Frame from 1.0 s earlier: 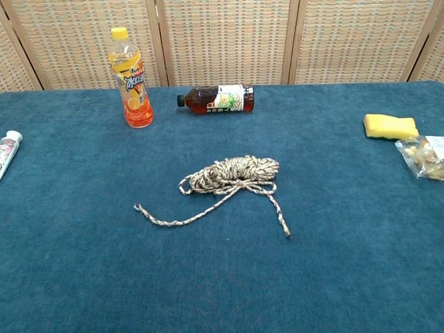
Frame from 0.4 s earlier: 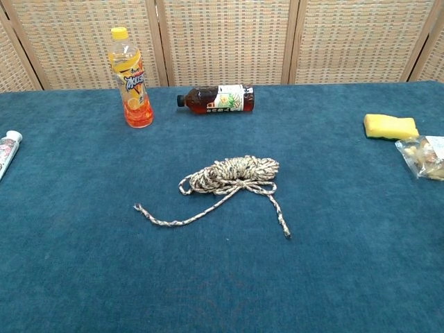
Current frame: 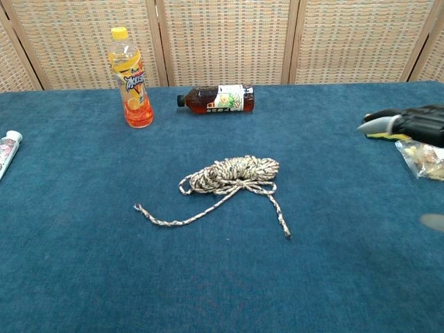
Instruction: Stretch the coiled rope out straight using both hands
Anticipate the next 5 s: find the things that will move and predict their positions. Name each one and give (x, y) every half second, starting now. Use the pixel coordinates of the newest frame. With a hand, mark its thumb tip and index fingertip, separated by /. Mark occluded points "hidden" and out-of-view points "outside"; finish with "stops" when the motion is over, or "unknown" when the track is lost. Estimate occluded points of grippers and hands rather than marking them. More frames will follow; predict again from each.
right robot hand: (421, 219)/(359, 129) (323, 189)/(274, 189) (282, 219)/(246, 218) (295, 224)/(270, 226) (315, 218)/(299, 223) (335, 194)/(325, 199) (330, 185)/(322, 173) (319, 200)/(315, 187) (313, 208)/(312, 198) (312, 208)/(315, 201) (312, 202)/(315, 198)

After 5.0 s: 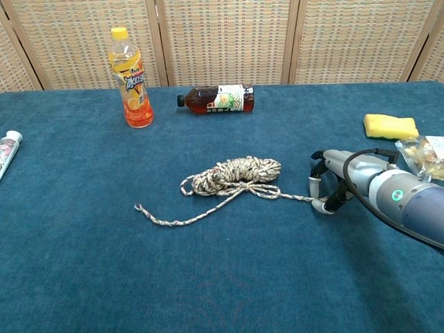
coiled braided rope: (234, 180) (234, 180) (234, 180) (234, 180) (234, 180) (234, 180) (234, 180) (234, 179) (228, 171) (205, 156) (206, 162)
left robot hand: outside outside (68, 201)/(87, 170) (129, 208)/(138, 194) (149, 216)/(156, 207) (156, 219)/(160, 215) (157, 219)/(157, 215) (152, 211)/(151, 207) (74, 164)/(74, 160) (7, 138)/(5, 133) (10, 142)/(10, 138)
right robot hand: (312, 202)/(315, 198) (311, 198)/(313, 194) (309, 197)/(311, 193) (307, 200)/(309, 196) (306, 203)/(308, 199) (306, 203)/(308, 199) (307, 201)/(309, 198) (308, 200)/(310, 197) (341, 171)/(343, 166) (379, 156)/(381, 152) (379, 164)/(379, 159)

